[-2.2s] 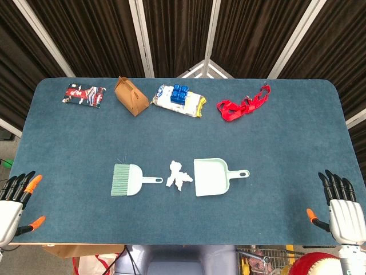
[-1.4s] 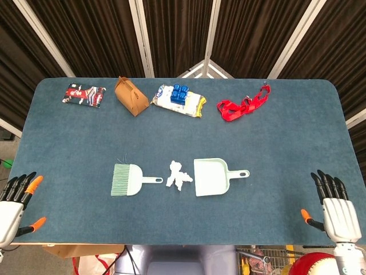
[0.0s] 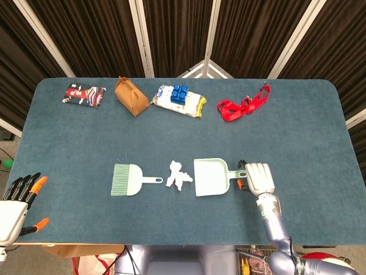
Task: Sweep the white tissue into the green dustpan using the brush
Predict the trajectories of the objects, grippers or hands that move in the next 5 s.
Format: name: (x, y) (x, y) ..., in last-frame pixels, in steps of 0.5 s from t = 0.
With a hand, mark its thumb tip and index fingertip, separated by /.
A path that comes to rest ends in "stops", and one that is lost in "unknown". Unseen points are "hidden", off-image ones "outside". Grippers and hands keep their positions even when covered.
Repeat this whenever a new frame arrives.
green dustpan: (216, 177) (216, 177) (216, 177) (217, 178) (216, 178) (217, 176) (220, 175) stops
left robot hand: (48, 219)/(46, 178) (48, 219)/(46, 178) (49, 218)/(47, 177) (50, 217)/(48, 176) (60, 190)/(62, 156) (90, 181)/(92, 157) (122, 181)/(124, 166) (137, 185)/(140, 170) (143, 184)/(145, 173) (149, 186)/(150, 174) (148, 184)/(148, 174)
right robot hand: (239, 180)/(239, 166) (240, 180)/(240, 167) (239, 179)/(239, 169) (240, 179)/(240, 170) (239, 179)/(239, 169) (241, 178)/(241, 168) (243, 177)/(244, 167) stops

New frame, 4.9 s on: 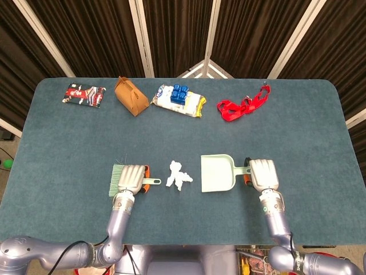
green hand brush: (131, 180) (142, 171) (149, 173) (165, 174) (186, 174) (194, 164) (175, 152) (163, 150) (162, 151) (178, 160) (200, 169)
green dustpan: (222, 172) (218, 177) (211, 178) (211, 177) (211, 175) (213, 176) (211, 177) (207, 176) (207, 172) (211, 169) (211, 170)
crumpled white tissue: (178, 176) (178, 176) (177, 176) (178, 176) hidden hidden (186, 168) (183, 167) (183, 164) (191, 164) (198, 163)
left robot hand: (148, 186)/(148, 175) (153, 177)/(153, 167) (160, 179)/(160, 169) (174, 181)/(174, 170) (196, 180)/(196, 169) (201, 172)/(201, 162) (180, 162)/(181, 152) (168, 159)/(169, 149) (167, 160)/(168, 150) (185, 168)/(186, 158) (208, 177)/(209, 167)
right robot hand: (245, 175)/(246, 165) (242, 178)/(242, 168) (235, 179)/(235, 169) (235, 177)/(234, 167) (236, 175)/(235, 166) (238, 176)/(237, 166) (235, 178)/(235, 168) (231, 176)/(231, 166) (230, 173)/(230, 163) (235, 170)/(235, 161) (236, 171)/(235, 161)

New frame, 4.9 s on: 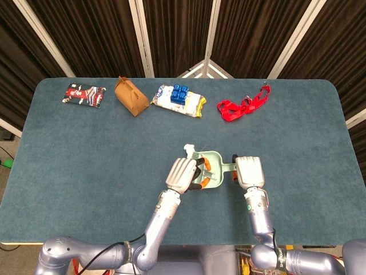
green hand brush: (199, 170) (205, 162) (187, 152) (191, 157) (207, 166) (208, 162) (192, 144) (161, 135) (128, 140) (142, 153) (150, 162)
green dustpan: (210, 170) (217, 170) (213, 170) (215, 170) (213, 170) (216, 171) (218, 173) stops
crumpled white tissue: (196, 163) (206, 163) (201, 167) (204, 166) (209, 166) (212, 169) (211, 172) stops
left robot hand: (208, 179)/(209, 169) (208, 171)/(209, 160) (191, 162)/(192, 151) (196, 167)/(197, 157) (212, 177)/(213, 166) (211, 174)/(212, 164) (191, 161)/(193, 148) (161, 152)/(164, 140) (121, 152)/(130, 137) (110, 153)/(124, 121) (89, 182)/(97, 142)
right robot hand: (234, 171)/(234, 162) (241, 171)/(240, 161) (236, 171)/(236, 162) (238, 172)/(238, 162) (237, 171)/(237, 162) (241, 172)/(240, 160) (243, 173)/(240, 150) (249, 174)/(247, 148) (252, 171)/(250, 146) (253, 171)/(251, 145) (266, 179)/(266, 150)

